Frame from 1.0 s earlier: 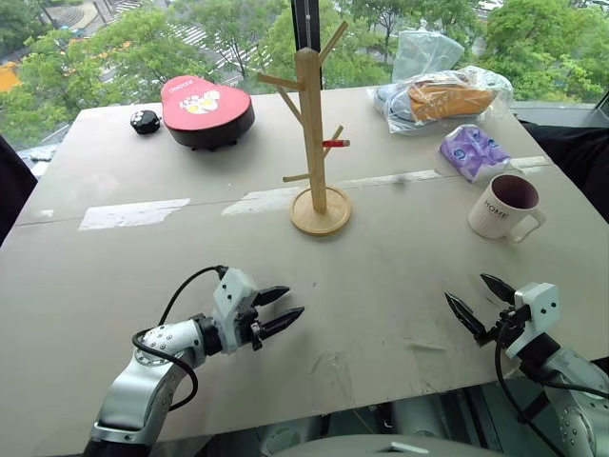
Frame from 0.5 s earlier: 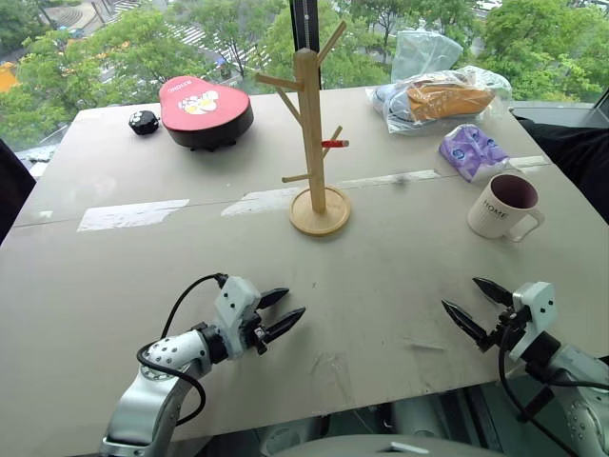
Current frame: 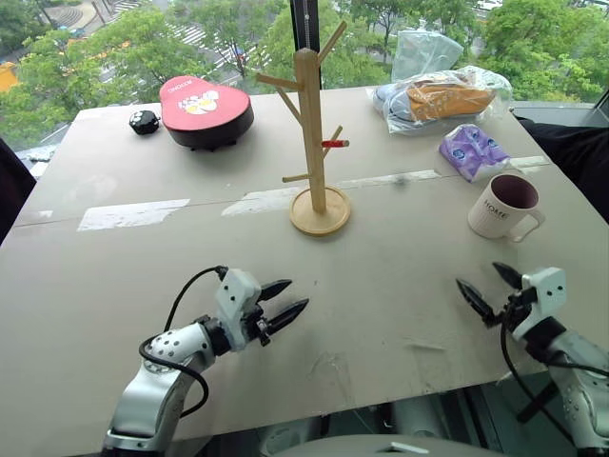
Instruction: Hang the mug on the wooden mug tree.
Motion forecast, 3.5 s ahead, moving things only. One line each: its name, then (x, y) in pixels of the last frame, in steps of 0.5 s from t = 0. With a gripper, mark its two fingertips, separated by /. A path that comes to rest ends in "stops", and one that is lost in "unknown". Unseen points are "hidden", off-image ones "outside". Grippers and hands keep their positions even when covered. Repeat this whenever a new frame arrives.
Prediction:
pale pink HOME mug: (505, 208) (502, 211) (498, 214) (465, 206) (406, 188) (353, 168) (341, 175) (329, 182)
left gripper: (292, 281)/(309, 299) (319, 260)/(334, 282) (339, 247)/(353, 273) (319, 235)/(337, 258) (281, 218)/(303, 235) (264, 210)/(288, 225) (273, 215)/(297, 231) (283, 219)/(306, 237)
right gripper: (456, 278)/(492, 263) (492, 245)/(520, 238) (515, 226)/(526, 222) (486, 202)/(492, 197) (427, 166)/(430, 161) (375, 132)/(379, 124) (366, 137)/(378, 113) (357, 142)/(378, 103)

